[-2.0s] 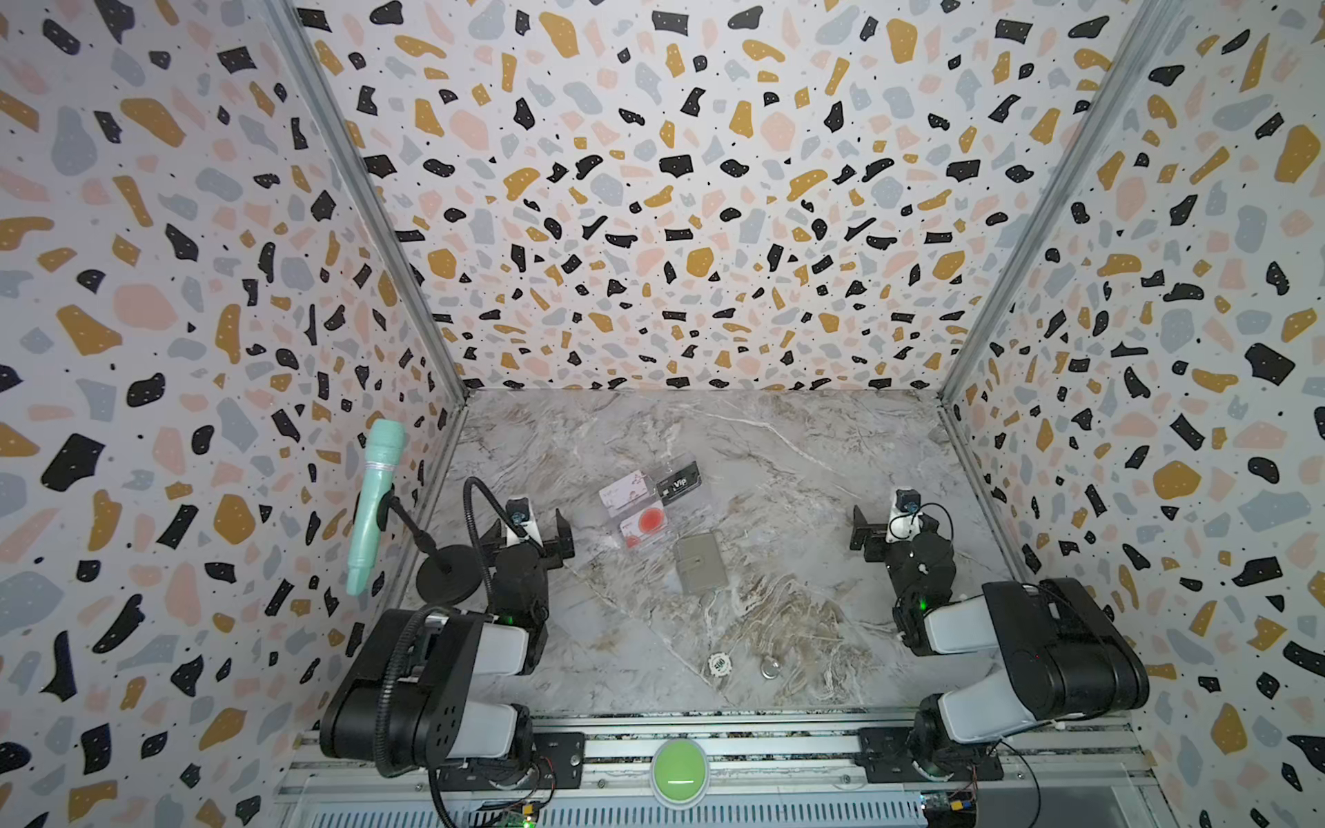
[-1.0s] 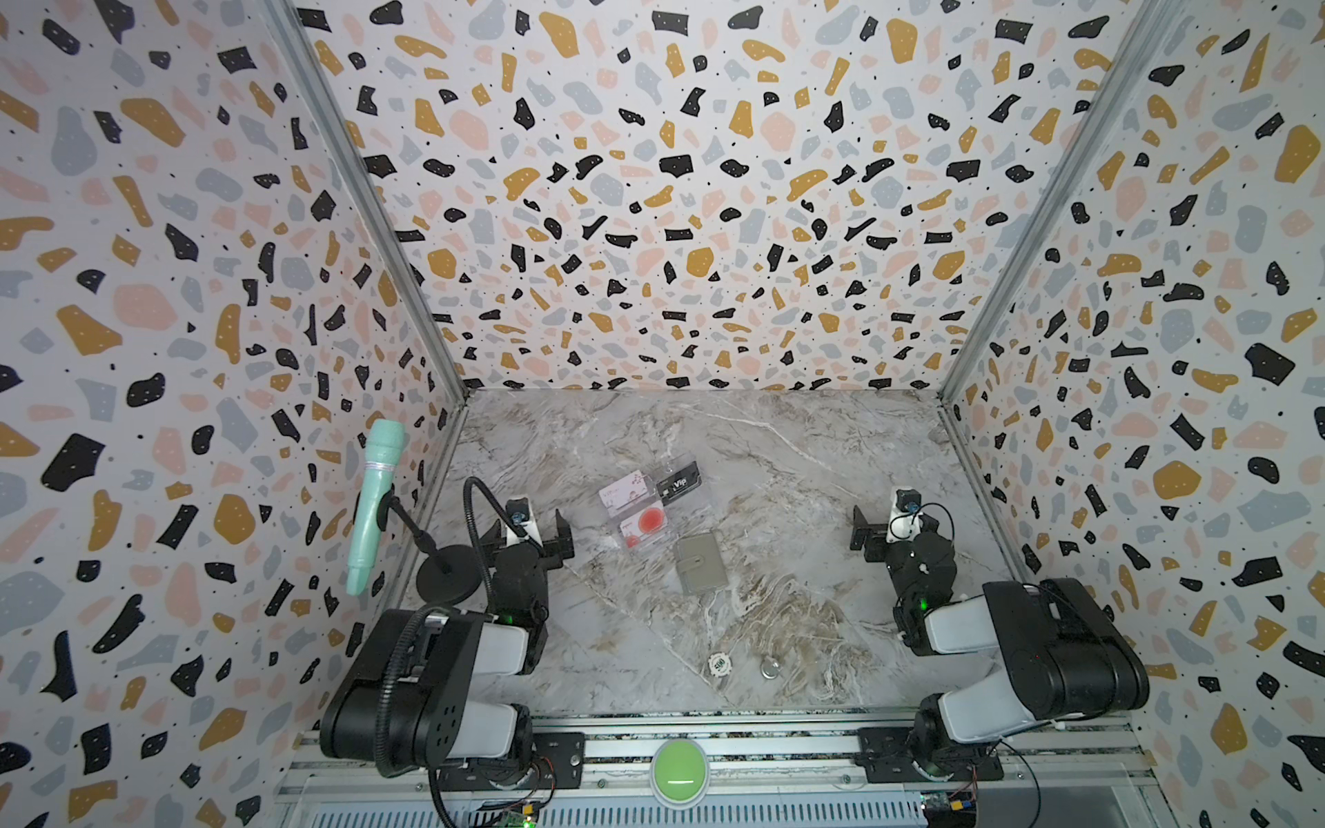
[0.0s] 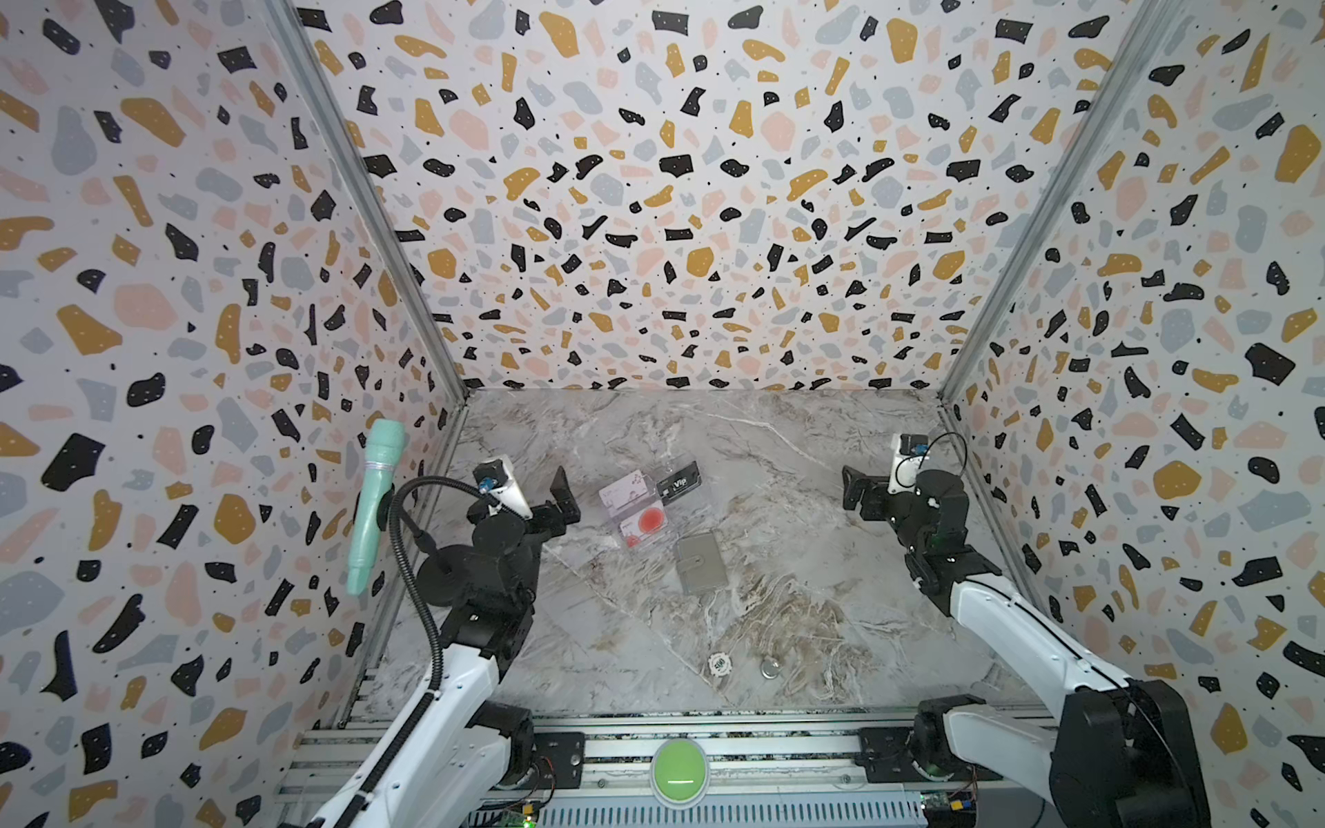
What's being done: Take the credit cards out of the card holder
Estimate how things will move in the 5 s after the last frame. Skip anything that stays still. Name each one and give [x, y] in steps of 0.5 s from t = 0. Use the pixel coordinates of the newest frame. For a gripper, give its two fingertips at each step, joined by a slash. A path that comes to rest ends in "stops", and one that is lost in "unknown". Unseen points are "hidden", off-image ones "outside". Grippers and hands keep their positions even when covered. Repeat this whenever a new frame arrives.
grey card holder: [700, 563] [700, 563] [700, 563] [700, 563] [700, 563] [700, 563] [700, 563] [700, 561] [706, 551] [710, 538] [712, 532]
robot's left gripper: [505, 483]/[561, 470] [607, 522]/[655, 528] [651, 560]/[685, 563] [670, 570]/[694, 571] [677, 569]/[696, 569] [681, 568]/[695, 568] [683, 567]/[696, 567] [684, 568]/[698, 568] [684, 561]/[702, 561] [691, 543]/[712, 542] [690, 538]/[708, 536]
robot's right gripper: [845, 469]/[894, 471] [782, 520]/[818, 512] [731, 558]/[752, 552] [717, 562]/[734, 559] [710, 566]/[724, 564] [705, 567]/[718, 567] [709, 560]/[717, 563] [709, 559]/[716, 560] [717, 547]/[719, 547] stops

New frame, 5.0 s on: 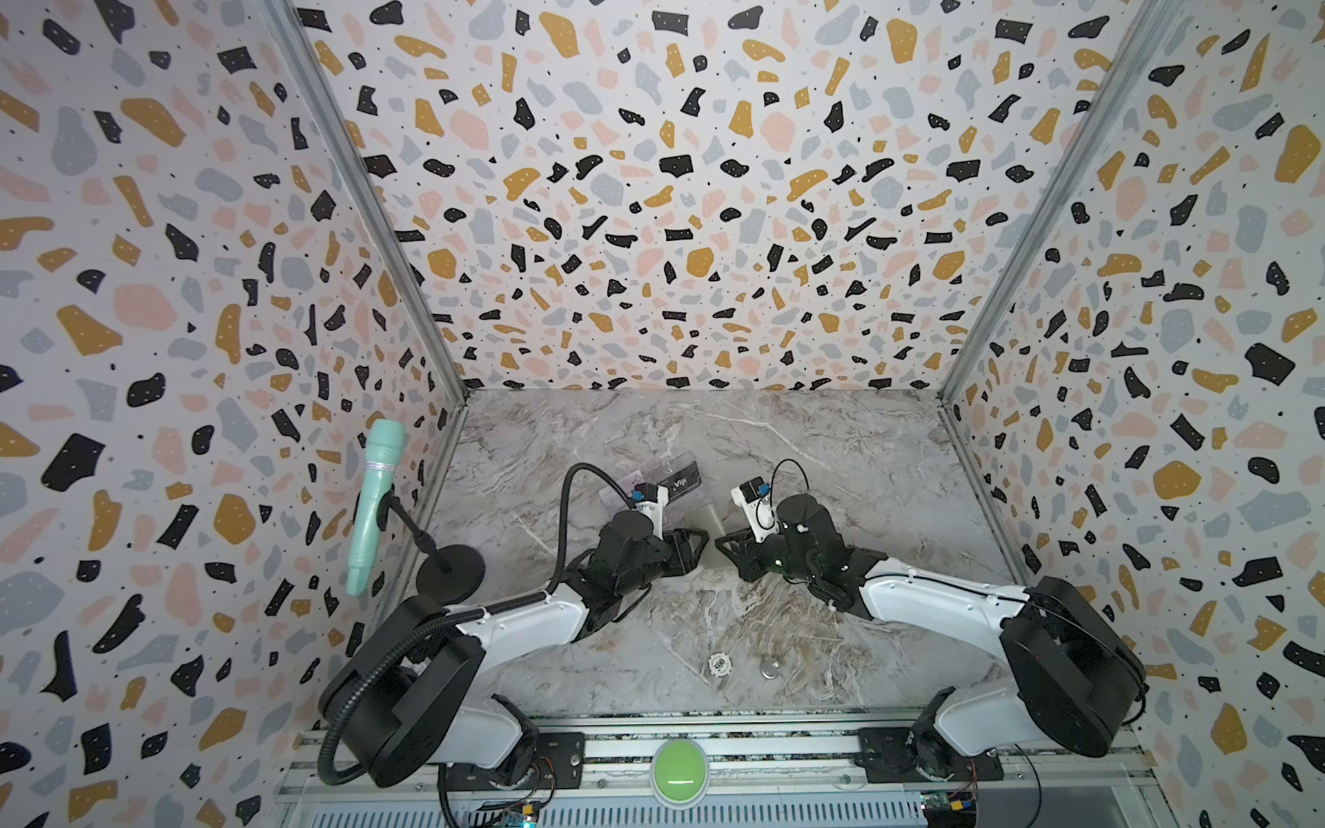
robot's left gripper: [690, 538]/[708, 536] [696, 537]/[711, 536] [699, 540]/[712, 538] [706, 542]/[712, 541] [708, 539]/[708, 539] [710, 536]/[710, 536] [709, 536]/[709, 536] [703, 543]/[703, 543] [692, 559]/[692, 559] [685, 569]/[685, 569] [675, 559]/[684, 562]
robot's right gripper: [717, 543]/[721, 541] [717, 545]/[721, 543] [720, 546]/[723, 543] [722, 548]/[725, 546] [725, 546]/[729, 544] [731, 541]/[734, 539] [740, 537]/[743, 536] [745, 538]/[748, 536] [733, 554]/[735, 553] [729, 560]/[730, 559] [734, 549]/[736, 548]

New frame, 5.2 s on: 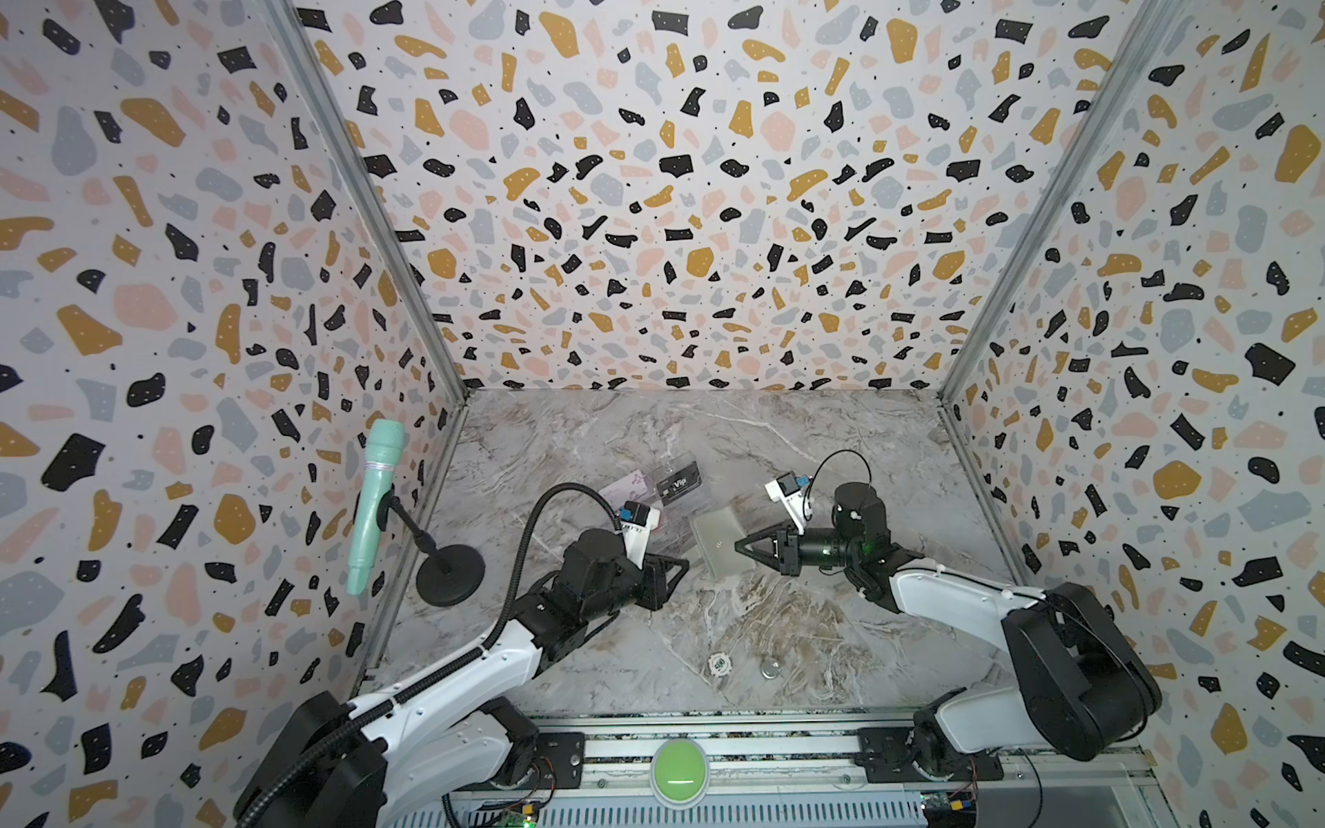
robot's left gripper: [673, 560]/[687, 564] [682, 558]/[698, 563] [694, 548]/[703, 553] stops
robot's right gripper: [737, 545]/[738, 544] [738, 541]/[739, 540] [741, 534]/[740, 533] [742, 536]/[741, 535] [741, 535]/[740, 534] [737, 539]/[735, 534] [714, 525]/[737, 502] [713, 542]/[743, 520] [738, 530]/[764, 512] [741, 542]/[761, 522] [772, 528]/[784, 519]

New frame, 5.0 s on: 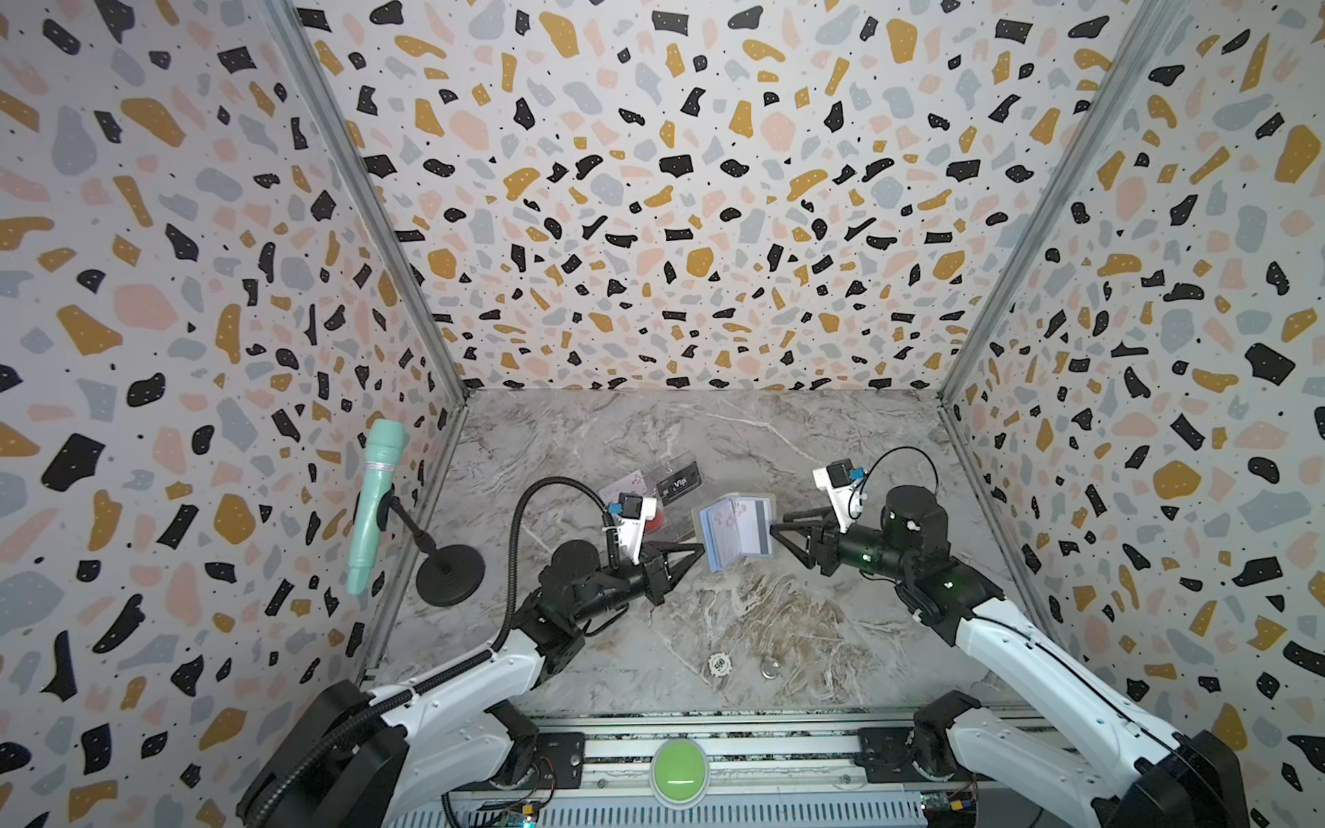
grey card holder: [735, 530] [737, 530] [737, 528] [737, 528] [731, 524] [723, 520] [722, 524] [721, 528] [719, 546] [718, 575] [719, 584]
robot's left gripper: [701, 547]/[701, 547] [702, 547]/[702, 547] [703, 547]/[703, 547] [703, 547]/[703, 548] [705, 543]/[711, 547] [710, 539]/[719, 550] [702, 547]/[716, 555] [706, 550]/[713, 553] [707, 570]/[711, 572] [699, 594]/[708, 595] [697, 573]/[709, 577]
robot's right gripper: [772, 528]/[784, 519] [778, 525]/[785, 521] [780, 526]/[787, 522] [772, 535]/[774, 534] [767, 539]/[767, 539] [746, 530]/[746, 529] [740, 534]/[741, 534] [741, 535]/[741, 535] [751, 552]/[751, 551] [748, 582]/[749, 582] [750, 579]/[751, 579]

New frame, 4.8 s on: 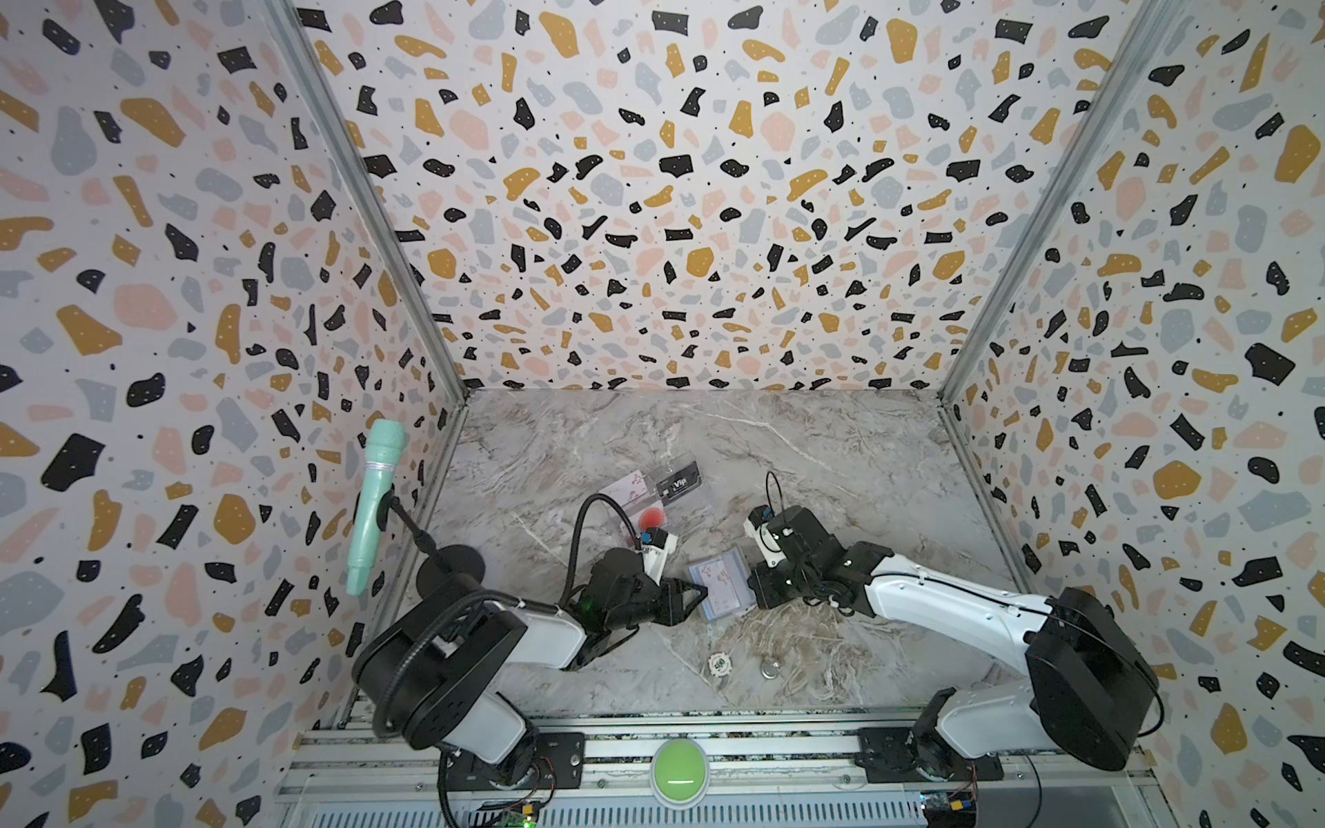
robot's right gripper: [750, 583]/[751, 583] [751, 578]/[752, 578] [738, 579]/[743, 577] [723, 576]/[729, 574] [728, 583]/[734, 581] [740, 581]/[745, 579] [750, 587]/[755, 586] [737, 590]/[752, 588] [727, 588]/[742, 588] [721, 590]/[730, 592] [717, 587]/[724, 590]

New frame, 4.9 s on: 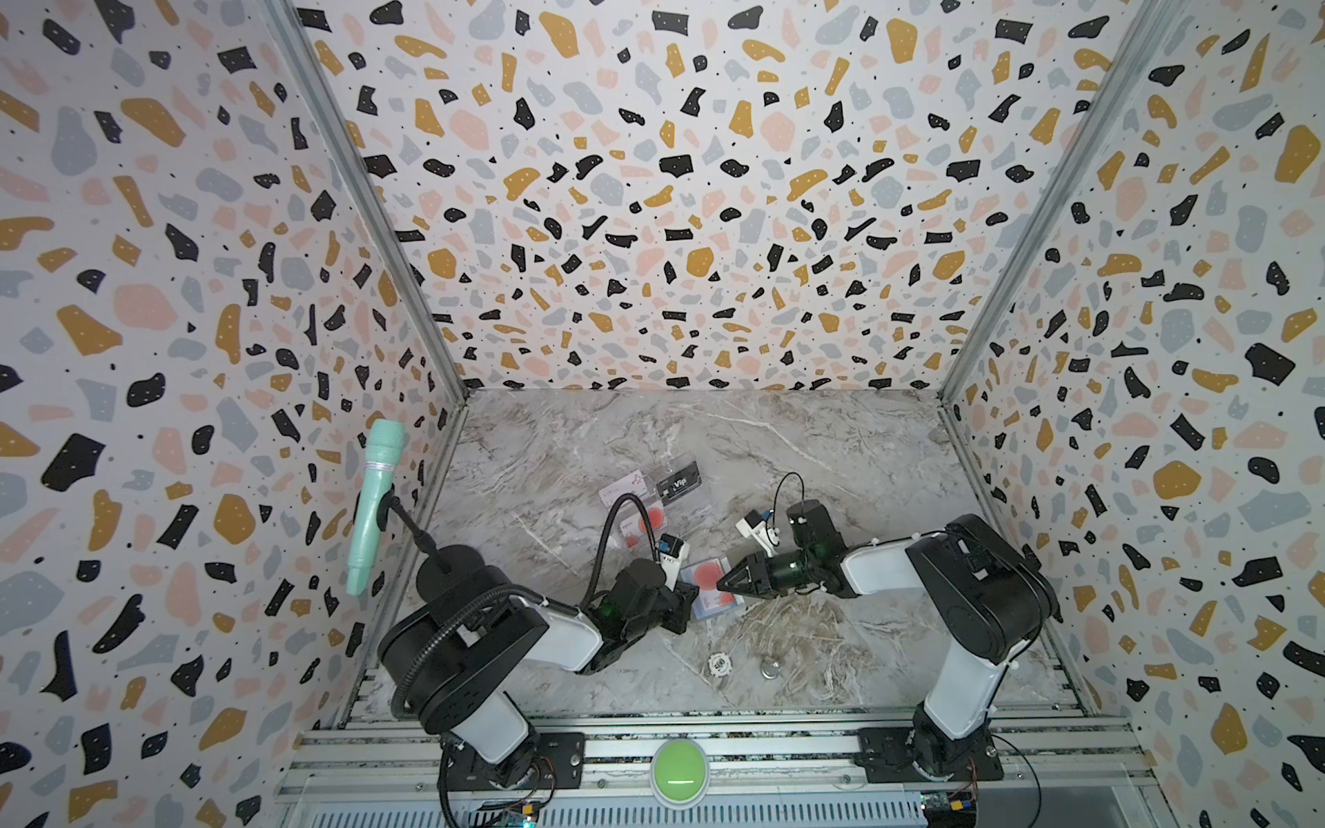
grey card holder: [708, 588] [706, 588] [702, 586] [700, 586] [696, 586] [690, 586] [684, 585] stops
white card with red circle: [706, 575] [702, 573] [698, 573] [696, 573] [694, 573] [688, 573] [682, 573] stops
robot's left gripper: [693, 589]/[698, 591] [691, 587]/[696, 589] [688, 586]/[693, 588] [685, 585]/[691, 587] [685, 587]/[689, 588] [678, 578]/[682, 579] [665, 572]/[668, 572] [671, 586]/[671, 586] stops
robot's right gripper: [717, 587]/[725, 589] [713, 587]/[720, 591] [708, 589]/[713, 592] [705, 589]/[709, 591] [703, 589]/[707, 592] [696, 589]/[700, 592] [689, 590]/[693, 593] [683, 586]/[688, 589] [683, 584]/[687, 587] [689, 576]/[691, 579] [693, 577]/[694, 578]

